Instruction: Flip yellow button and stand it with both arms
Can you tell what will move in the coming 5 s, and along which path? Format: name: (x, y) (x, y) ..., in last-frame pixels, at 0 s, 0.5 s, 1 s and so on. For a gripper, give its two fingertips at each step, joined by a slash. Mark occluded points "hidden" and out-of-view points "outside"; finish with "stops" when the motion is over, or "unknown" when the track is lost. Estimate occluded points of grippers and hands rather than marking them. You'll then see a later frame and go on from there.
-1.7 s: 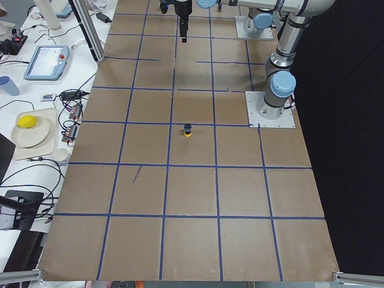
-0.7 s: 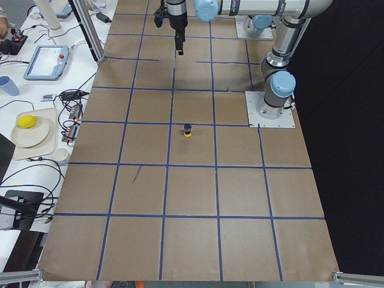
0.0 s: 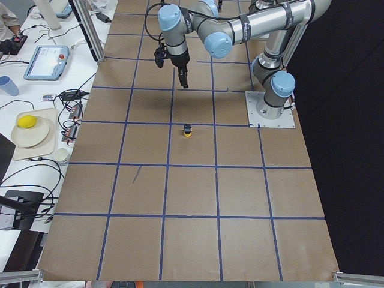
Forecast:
yellow button with black body: (187, 130) (187, 130) (187, 130) (187, 130) (187, 130) (187, 110) (188, 74) (188, 37) (188, 19) hidden hidden
robot's left gripper: (187, 88)/(186, 74) (184, 113)/(184, 98) (183, 132)/(183, 118) (188, 134)/(188, 120) (191, 132)/(190, 127) (189, 121)/(189, 115) (189, 85)/(189, 79) (184, 48)/(185, 41) (185, 20)/(186, 13) (187, 3)/outside outside

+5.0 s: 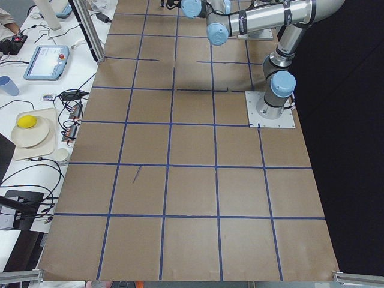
robot's left gripper: outside outside outside outside (187, 0)/outside (185, 8)/outside (182, 23)/(185, 6) (184, 36)/(187, 22) (184, 42)/(186, 30) stops

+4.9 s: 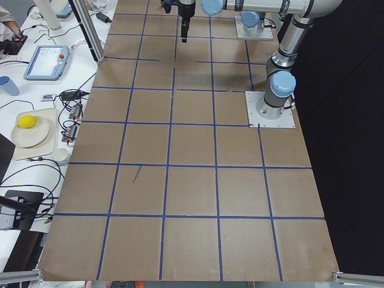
robot's right gripper: outside outside outside outside outside outside outside stops

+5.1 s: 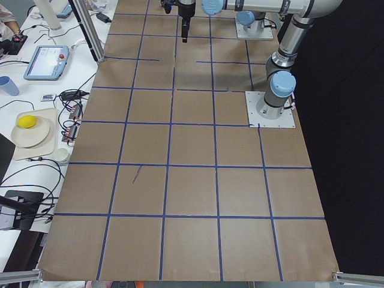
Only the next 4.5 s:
robot's right gripper: (179, 0)/outside outside outside outside outside outside outside stops

